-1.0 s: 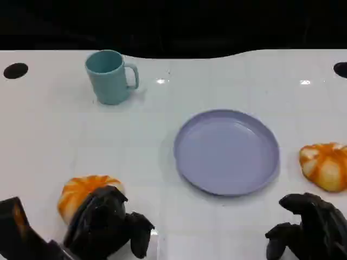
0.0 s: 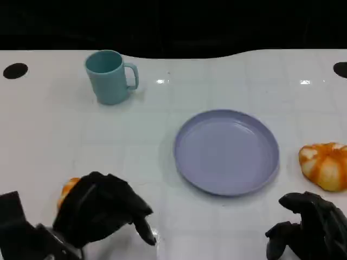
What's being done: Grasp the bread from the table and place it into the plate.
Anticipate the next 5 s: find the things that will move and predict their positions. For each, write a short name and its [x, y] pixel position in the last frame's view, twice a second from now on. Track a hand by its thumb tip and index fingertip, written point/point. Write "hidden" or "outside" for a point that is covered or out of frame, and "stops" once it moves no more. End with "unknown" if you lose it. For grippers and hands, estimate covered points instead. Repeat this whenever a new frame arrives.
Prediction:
orange striped bread bun: [91, 201] [91, 201] [91, 201] [91, 201] [91, 197] [93, 188] [94, 183] [98, 180] [104, 178] [110, 176] [108, 174]
left black robot hand: [153, 243]/[151, 212] [128, 231]/[155, 174] [115, 242]/[137, 159] [102, 236]/[122, 166] [98, 222]/[112, 172] [96, 204]/[111, 169] [99, 188]/[104, 170] [102, 184]/[106, 164] [105, 188]/[114, 152] [107, 192]/[123, 141] [106, 191]/[120, 146]

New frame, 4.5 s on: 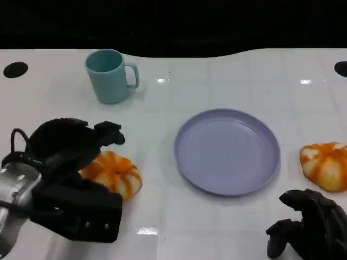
orange striped bread bun: [110, 176] [108, 174] [106, 172] [105, 170] [114, 146] [123, 123] [160, 102] [195, 113] [213, 128] [214, 143] [214, 146]
left black robot hand: [107, 192]/[123, 141] [106, 191]/[120, 146] [104, 190]/[117, 151] [102, 189]/[114, 157] [117, 167]/[124, 132] [132, 145]/[134, 107] [170, 125]/[171, 86] [203, 137]/[207, 96] [211, 151]/[224, 110] [210, 154]/[229, 106] [208, 152]/[234, 97]

